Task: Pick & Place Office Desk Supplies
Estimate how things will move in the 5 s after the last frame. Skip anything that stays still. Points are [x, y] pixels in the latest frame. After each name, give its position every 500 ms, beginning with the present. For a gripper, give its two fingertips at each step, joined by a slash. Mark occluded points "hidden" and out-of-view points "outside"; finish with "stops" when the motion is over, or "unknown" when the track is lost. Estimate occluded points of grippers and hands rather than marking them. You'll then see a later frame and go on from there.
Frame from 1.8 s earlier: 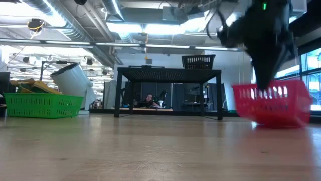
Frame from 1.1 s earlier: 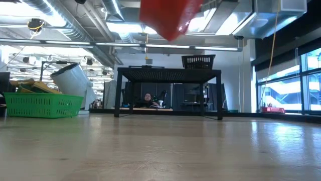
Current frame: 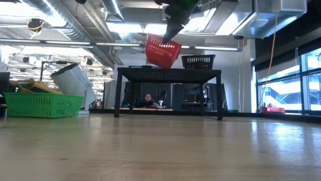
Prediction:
red plastic basket: [162, 51] [166, 53] [168, 54] [169, 56] [169, 59] [169, 61] stops
green plastic basket: [44, 105] [44, 105] [44, 105] [44, 105] [44, 105] [44, 105] [44, 105] [44, 105] [44, 105] [48, 105] [54, 104]
robot's left gripper: outside outside outside outside outside outside outside [75, 64]/[77, 61] [74, 86]/[80, 88] [68, 106]/[73, 109] [63, 113]/[63, 113]
robot's right gripper: [164, 42]/[164, 42] [168, 46]/[168, 46] [169, 47]/[169, 47] [169, 48]/[170, 48] [171, 50]/[172, 50] [171, 50]/[171, 50] [167, 30]/[170, 30] outside outside stops

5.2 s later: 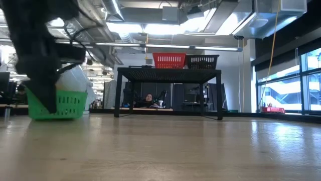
green plastic basket: [56, 104] [68, 68] [87, 39] [124, 43] [132, 56] [135, 59] stops
robot's left gripper: [55, 112]/[55, 112] [39, 68]/[39, 68] [73, 39]/[73, 39] [113, 47]/[112, 47] [126, 59]/[126, 59] [129, 63]/[129, 63] [129, 62]/[128, 63] [133, 59]/[132, 60] [128, 34]/[128, 33] [112, 9]/[113, 5] [91, 10]/[91, 5]

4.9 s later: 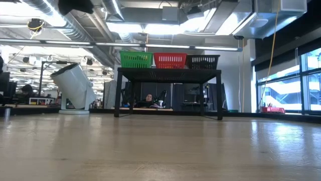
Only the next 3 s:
robot's left gripper: [93, 13]/[93, 9] [84, 13]/[83, 7] [90, 36]/[89, 31] [90, 56]/[90, 51] [90, 59]/[89, 55] stops
robot's right gripper: outside outside outside/[213, 3] [238, 18]/[233, 28] [253, 22]/[247, 31] [260, 11]/[252, 21] [250, 36]/[246, 43]

